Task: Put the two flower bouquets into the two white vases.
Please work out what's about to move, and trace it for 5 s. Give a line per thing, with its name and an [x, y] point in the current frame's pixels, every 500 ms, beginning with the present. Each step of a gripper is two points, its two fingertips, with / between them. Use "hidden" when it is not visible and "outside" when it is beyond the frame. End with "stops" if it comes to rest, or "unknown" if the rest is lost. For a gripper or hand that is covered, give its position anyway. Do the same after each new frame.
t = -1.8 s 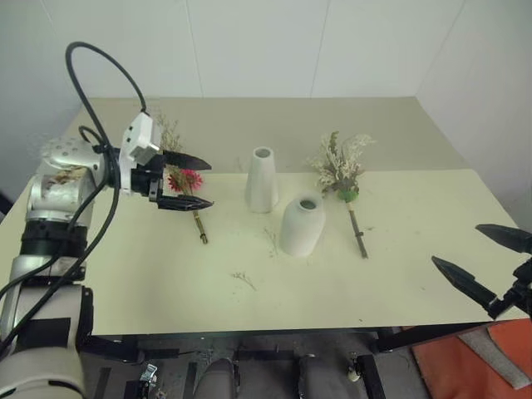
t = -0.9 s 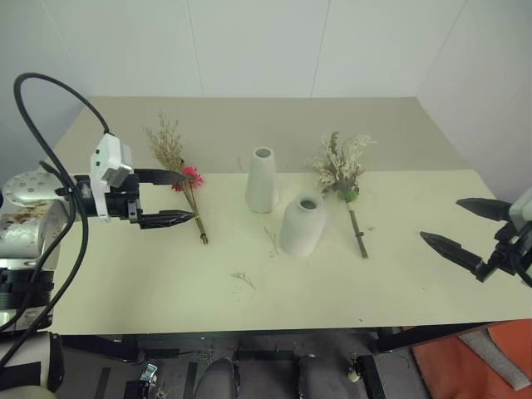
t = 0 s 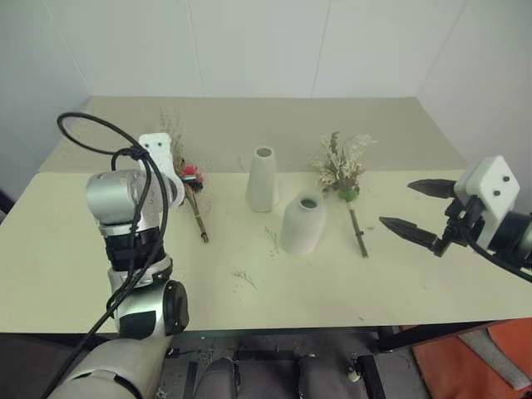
bouquet with bright pink flower and dried grass: [180, 170] [183, 170] [193, 170] [195, 163] [176, 61] [190, 22] [221, 27] [242, 34] [256, 52] [266, 67] [268, 83]
left gripper: [170, 174]/[199, 178] [179, 191]/[208, 193] [193, 191]/[205, 192] [196, 185]/[203, 185] [190, 80]/[195, 79] [210, 39]/[214, 38] [239, 47]/[243, 47] [256, 58]/[260, 58] [267, 80]/[271, 81] [270, 99]/[282, 99] [265, 108]/[292, 113]
right gripper: [407, 185]/[379, 218] [405, 183]/[377, 217] [411, 186]/[381, 219] [412, 188]/[382, 221] [413, 192]/[381, 225] [419, 197]/[383, 229] [425, 202]/[387, 232] stops

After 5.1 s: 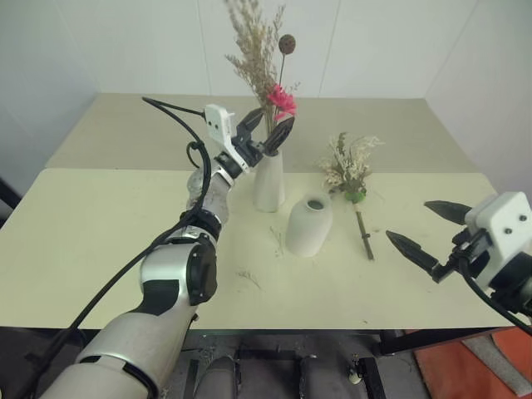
bouquet with bright pink flower and dried grass: [267, 87] [243, 108] [239, 110] stops
bouquet with cream sprigs and pale roses: [344, 180] [344, 180] [344, 180] [344, 180] [357, 155] [384, 100] [394, 25] [357, 51] [344, 71] [311, 98] [301, 122]
left gripper: [263, 109]/[294, 117] [233, 120]/[259, 136] [206, 166]/[219, 201] [234, 184]/[235, 229] [234, 184]/[234, 228] [233, 182]/[233, 224] [228, 179]/[227, 220] [225, 179]/[224, 222] stops
right gripper: [424, 204]/[386, 231] [421, 197]/[384, 222] [402, 183]/[372, 203] [356, 190]/[335, 209] [367, 178]/[353, 189] [386, 155]/[378, 159] [374, 62]/[363, 61] [339, 103]/[327, 101] [324, 130]/[313, 129] [314, 141]/[290, 152] [320, 168]/[294, 183]

